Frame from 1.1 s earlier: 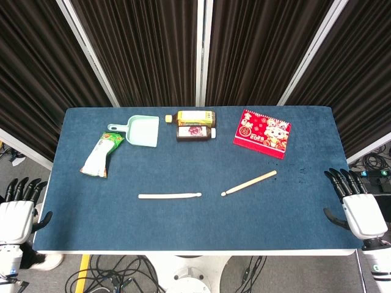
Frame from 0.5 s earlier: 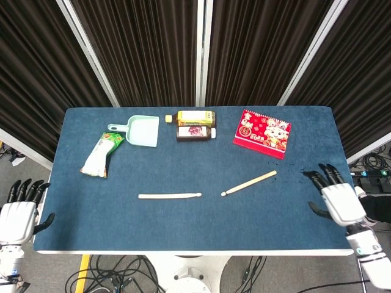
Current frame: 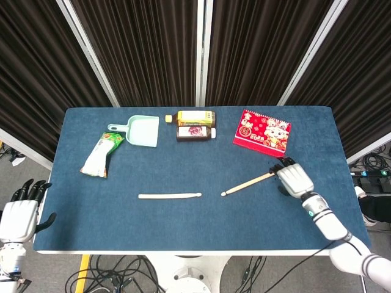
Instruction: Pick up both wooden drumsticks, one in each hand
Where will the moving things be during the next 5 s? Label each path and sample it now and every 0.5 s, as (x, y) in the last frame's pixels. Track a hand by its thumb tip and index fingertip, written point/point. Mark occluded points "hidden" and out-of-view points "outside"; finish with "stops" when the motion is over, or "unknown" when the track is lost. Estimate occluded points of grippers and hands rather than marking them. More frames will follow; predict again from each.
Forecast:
wooden drumstick: (170, 196) (170, 196) (170, 196) (170, 196) (170, 196) (170, 196) (170, 196) (170, 196) (173, 194) (183, 189) (198, 188)
wooden drumstick: (249, 183) (249, 183) (249, 182) (249, 177) (253, 168) (260, 165) (262, 166) (264, 167) (267, 174) (252, 191) (221, 204)
left robot hand: (55, 214)/(51, 184) (55, 213)/(52, 183) (57, 212)/(55, 183) (79, 204)/(80, 180) (120, 195)/(125, 179) (143, 200)/(149, 187) (148, 200)/(155, 189) (149, 200)/(154, 191) (150, 204)/(155, 194) (160, 203)/(163, 192) (174, 201)/(177, 190)
right robot hand: (279, 187)/(270, 171) (263, 183)/(255, 169) (264, 181)/(257, 169) (266, 176)/(260, 165) (273, 166)/(268, 155) (281, 165)/(277, 154) (283, 166)/(279, 157) (285, 168)/(281, 158) (286, 175)/(283, 166) (267, 196)/(264, 187) (233, 211)/(230, 201)

